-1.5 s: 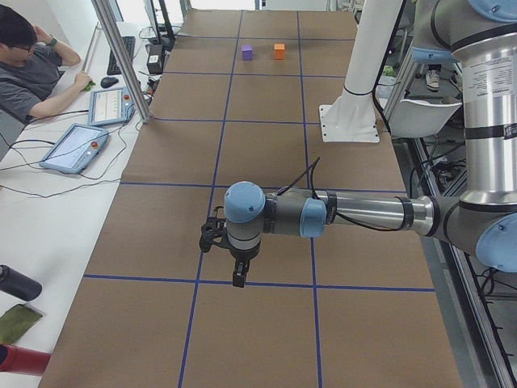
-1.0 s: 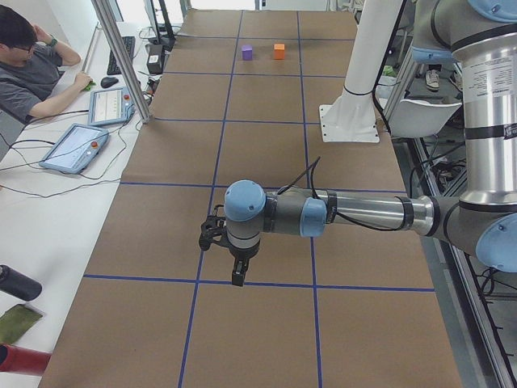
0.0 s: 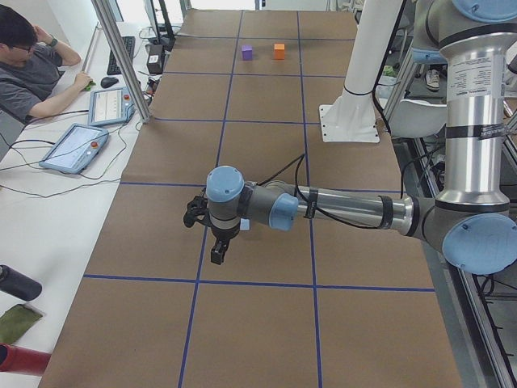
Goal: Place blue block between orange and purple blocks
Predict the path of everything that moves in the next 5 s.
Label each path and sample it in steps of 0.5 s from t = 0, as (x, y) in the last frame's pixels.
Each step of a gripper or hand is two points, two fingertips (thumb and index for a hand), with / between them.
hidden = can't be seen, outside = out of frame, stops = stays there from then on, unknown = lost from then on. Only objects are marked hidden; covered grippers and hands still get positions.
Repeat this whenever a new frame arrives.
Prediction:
light blue block: (241, 219) (241, 219) (241, 219) (241, 219) (241, 219) (241, 219) (240, 194) (240, 164) (241, 135) (247, 123) (250, 116)
hand on the left: (33, 36)/(29, 27) (30, 37)/(26, 29) (27, 39)/(23, 31) (24, 38)/(20, 31) (21, 37)/(17, 30) stops
robot's left gripper: (220, 260)/(231, 235) (224, 249)/(232, 225) (237, 232)/(239, 210) (242, 228)/(243, 207) (242, 227)/(244, 207) (243, 229)/(246, 211) (241, 217)/(244, 205) (234, 179)/(236, 168) (245, 141)/(246, 132) (251, 122)/(251, 114) (253, 123)/(254, 115)

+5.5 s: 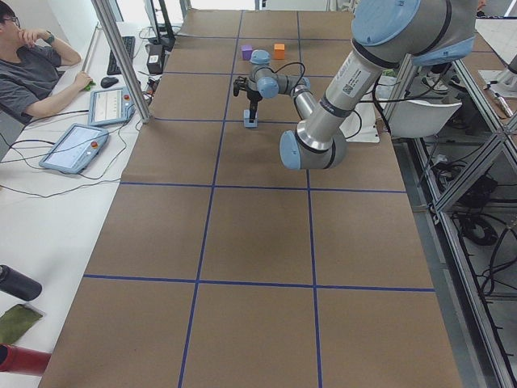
light blue block: (250, 118) hidden hidden (250, 118) (250, 118) (250, 118) (250, 118) (250, 118) (250, 118) (250, 105) (248, 82)
robot's left gripper: (251, 123)/(253, 111) (251, 120)/(256, 107) (242, 153)/(252, 140) (225, 202)/(239, 185) (215, 273)/(233, 247) (227, 296)/(243, 266) (229, 296)/(246, 266) (233, 294)/(249, 265) stops
robot's right gripper: (264, 8)/(262, 1) (262, 8)/(259, 2) (255, 16)/(253, 11) (249, 38)/(249, 32) (252, 72)/(252, 65) (246, 100)/(247, 89) (247, 112)/(247, 100) (249, 122)/(249, 110) (249, 124)/(249, 114) (246, 119)/(246, 112) (244, 93)/(244, 87)

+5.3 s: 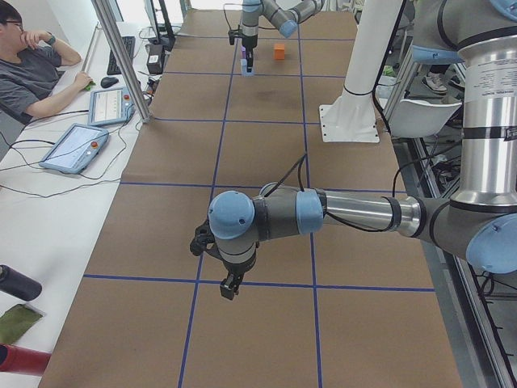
light blue block: (247, 67) (253, 54) (258, 40) (260, 41) (261, 46) (262, 49) (263, 50) stops
robot's right gripper: (248, 73)/(247, 67) (254, 49)/(254, 44) (261, 44)/(261, 39) (260, 44)/(261, 39) (261, 50)/(261, 45) (262, 53)/(263, 49) (263, 54)/(263, 49) (263, 54)/(264, 47) (262, 51)/(263, 44) (260, 36)/(260, 30) (261, 6)/outside

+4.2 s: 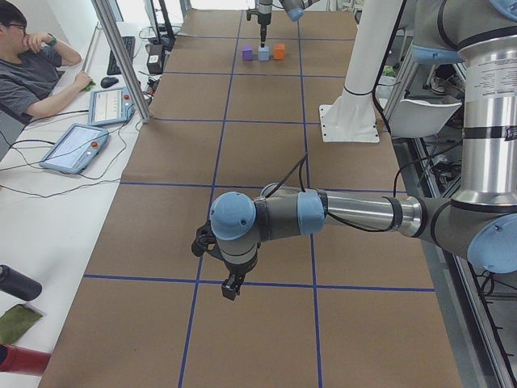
robot's left gripper: (236, 292)/(252, 262) (236, 291)/(251, 261) (236, 291)/(251, 261) (240, 299)/(253, 268) (239, 302)/(250, 270) (236, 301)/(245, 268) (234, 298)/(243, 266) stops
robot's right gripper: (262, 47)/(262, 40) (260, 22)/(258, 15) (265, 2)/outside outside (269, 1)/outside stops

